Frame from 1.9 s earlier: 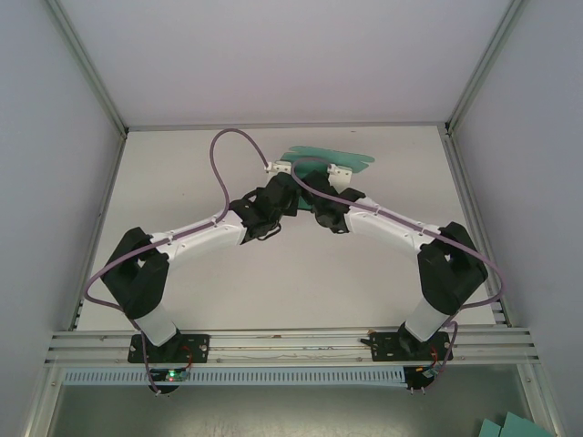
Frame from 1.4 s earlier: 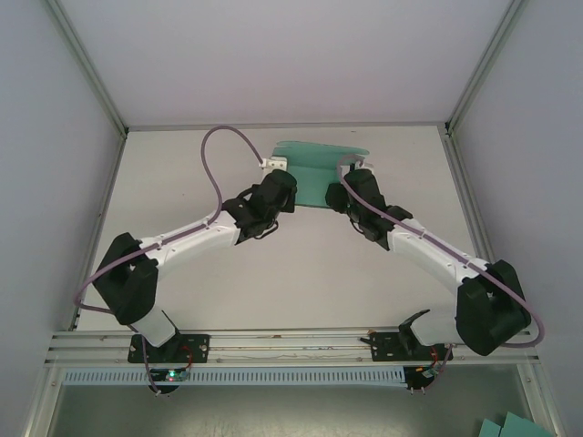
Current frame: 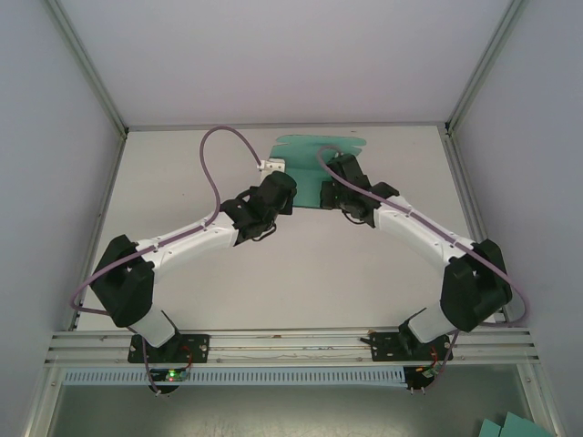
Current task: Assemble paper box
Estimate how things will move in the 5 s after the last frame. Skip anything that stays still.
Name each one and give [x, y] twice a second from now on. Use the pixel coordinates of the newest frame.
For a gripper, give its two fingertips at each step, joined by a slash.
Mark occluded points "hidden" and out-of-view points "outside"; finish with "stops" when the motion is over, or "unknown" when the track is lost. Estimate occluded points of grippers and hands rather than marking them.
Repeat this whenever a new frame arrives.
robot's right gripper: [330, 189]/[332, 189] [339, 191]/[341, 191] [338, 189]/[341, 189] [332, 182]/[359, 185] [330, 182]/[353, 184] [327, 186]/[330, 187] [321, 188]/[326, 188] [319, 187]/[323, 188] [316, 189]/[321, 190] [316, 188]/[321, 190] [318, 186]/[327, 189]

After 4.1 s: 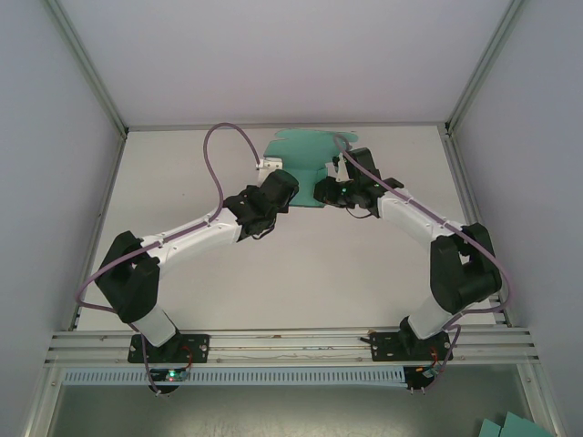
robot's right gripper: [315, 190]/[320, 191] [317, 187]/[323, 189] [319, 185]/[327, 188] [320, 181]/[328, 184] [317, 181]/[325, 184] [312, 183]/[319, 185] [316, 187]/[321, 188] [315, 186]/[321, 189] [319, 189]/[320, 189] [326, 192]/[327, 192] [326, 189]/[328, 189]

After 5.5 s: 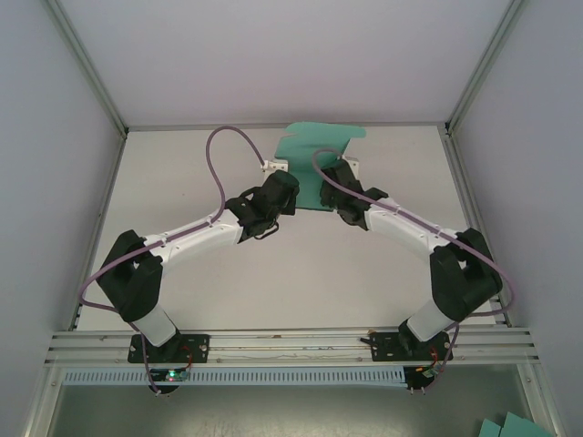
teal paper box: [315, 165] [316, 166] [316, 167] [315, 168] [310, 186] [311, 185] [311, 181] [310, 178] [312, 176] [316, 174] [316, 172]
robot's left gripper: [283, 188]/[284, 188] [281, 186]/[282, 186] [282, 184]/[284, 184] [284, 186]/[285, 186] [281, 208]/[282, 208] [281, 205]/[282, 205] [282, 202]/[283, 202] [280, 199]/[281, 199] [277, 197]/[278, 197] [285, 197]/[287, 197] [283, 192]/[285, 192]
robot's right gripper: [329, 186]/[336, 187] [324, 189]/[341, 192] [324, 167]/[354, 175] [350, 193]/[377, 204] [343, 204]/[365, 212] [325, 202]/[337, 205] [323, 203]/[330, 205] [322, 200]/[326, 202] [318, 202]/[318, 202] [331, 202]/[332, 202] [327, 194]/[336, 197]

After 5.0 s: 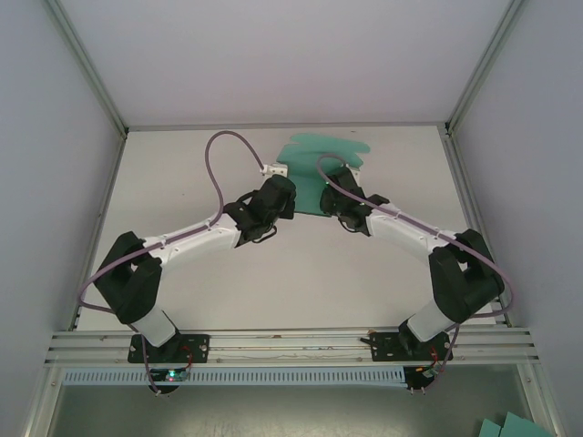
teal paper box: [316, 172] [317, 172] [322, 170] [314, 168] [312, 170] [302, 194] [293, 200] [289, 201] [287, 203] [287, 201] [287, 188]
robot's left gripper: [283, 192]/[285, 192] [283, 190]/[285, 190] [286, 190]/[288, 190] [281, 187]/[282, 187] [280, 189]/[282, 189] [274, 215]/[275, 215] [263, 226]/[275, 227] [258, 219]/[278, 220] [260, 225]/[270, 226] [262, 225]/[264, 225] [280, 186]/[281, 186]
robot's right gripper: [327, 194]/[336, 196] [330, 193]/[331, 193] [335, 192]/[336, 193] [326, 187]/[347, 191] [319, 177]/[345, 181] [347, 207]/[373, 214] [352, 210]/[378, 219] [348, 214]/[374, 222] [335, 215]/[361, 222] [312, 211]/[338, 214] [344, 193]/[367, 203]

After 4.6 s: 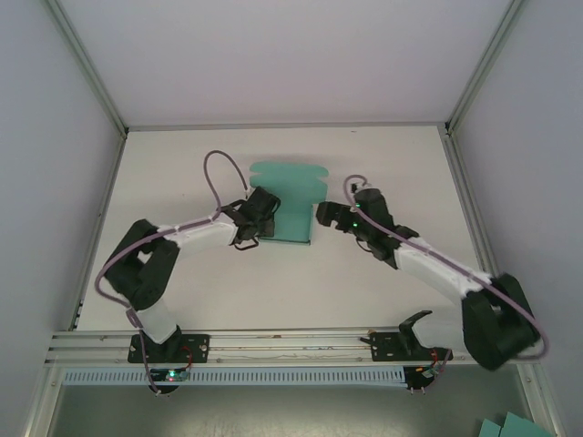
teal paper box: [287, 200] [287, 185] [286, 170] [286, 178] [286, 192] [286, 206] [284, 210] [282, 214] stops
robot's left gripper: [263, 221]/[264, 221] [283, 185]/[284, 185] [281, 178]/[282, 178] [276, 166]/[277, 167] [265, 188]/[266, 188] [261, 224]/[262, 224] [247, 225]/[266, 227] [218, 200]/[249, 204] [242, 179]/[258, 194] [249, 191]/[257, 201] [251, 197]/[251, 197]
robot's right gripper: [321, 205]/[347, 211] [334, 193]/[356, 202] [293, 182]/[305, 189] [293, 171]/[303, 181] [315, 190]/[334, 200] [366, 211]/[394, 225] [358, 217]/[387, 225] [325, 197]/[352, 184] [312, 197]/[320, 186] [311, 201]/[316, 195] [309, 198]/[309, 198]

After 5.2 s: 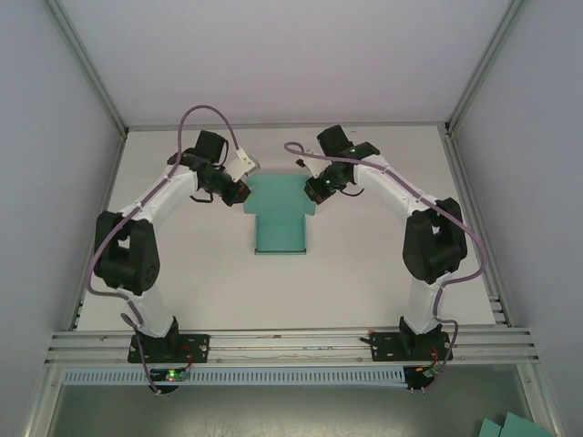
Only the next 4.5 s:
teal paper box: [280, 212] [293, 198] [291, 198] [292, 211] [291, 226] [289, 226] [288, 227] [287, 226] [287, 223] [286, 220]
robot's left gripper: [249, 194]/[249, 194] [264, 182]/[264, 182] [272, 183]/[272, 183] [273, 208]/[273, 208] [253, 224]/[282, 225] [234, 208]/[264, 200] [252, 225]/[274, 217] [259, 229]/[275, 222] [266, 222]/[276, 218] [263, 219]/[267, 216]
robot's right gripper: [307, 192]/[307, 191] [311, 171]/[311, 171] [312, 183]/[312, 184] [315, 203]/[315, 203] [316, 215]/[316, 215] [313, 219]/[313, 219] [312, 226]/[312, 226] [310, 243]/[320, 240] [315, 238]/[345, 233] [308, 210]/[333, 214]

